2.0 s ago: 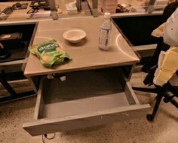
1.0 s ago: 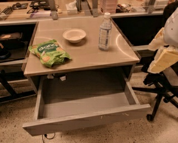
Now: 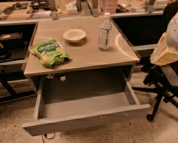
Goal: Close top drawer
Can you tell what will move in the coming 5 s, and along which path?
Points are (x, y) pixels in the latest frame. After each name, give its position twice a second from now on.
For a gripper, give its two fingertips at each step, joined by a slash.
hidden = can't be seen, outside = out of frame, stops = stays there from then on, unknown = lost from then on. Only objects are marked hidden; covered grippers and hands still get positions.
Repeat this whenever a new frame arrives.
robot gripper: (152, 62)/(151, 59) (157, 83)/(156, 80) (160, 111)/(159, 108) (157, 117)/(156, 113) (145, 128)/(144, 125) (134, 134)/(134, 131) (127, 129)/(127, 127) (123, 125)/(123, 122) (122, 122)/(122, 120) (121, 122)/(121, 120) (122, 128)/(122, 114)

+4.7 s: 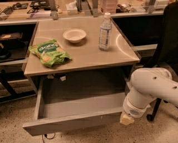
grey wooden drawer: (86, 100) (85, 95) (84, 90) (84, 90) (84, 90) (84, 90) (84, 90) (84, 90) (84, 90) (84, 89) (83, 86)
robot gripper: (121, 122)/(121, 120) (122, 131)/(123, 111) (123, 139)/(124, 102) (122, 132)/(123, 111) (122, 124)/(122, 119) (120, 120)/(120, 117) (116, 113)/(116, 110) (115, 109)/(115, 107) (115, 109)/(115, 107) (115, 111)/(115, 105) (115, 115)/(116, 99)

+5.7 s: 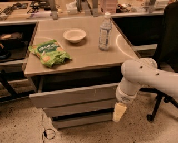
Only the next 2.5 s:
robot gripper: (115, 120)/(117, 91) (115, 113)/(116, 102) (114, 106)/(114, 103) (112, 101)/(112, 98) (111, 97)/(111, 95) (111, 97)/(111, 95)

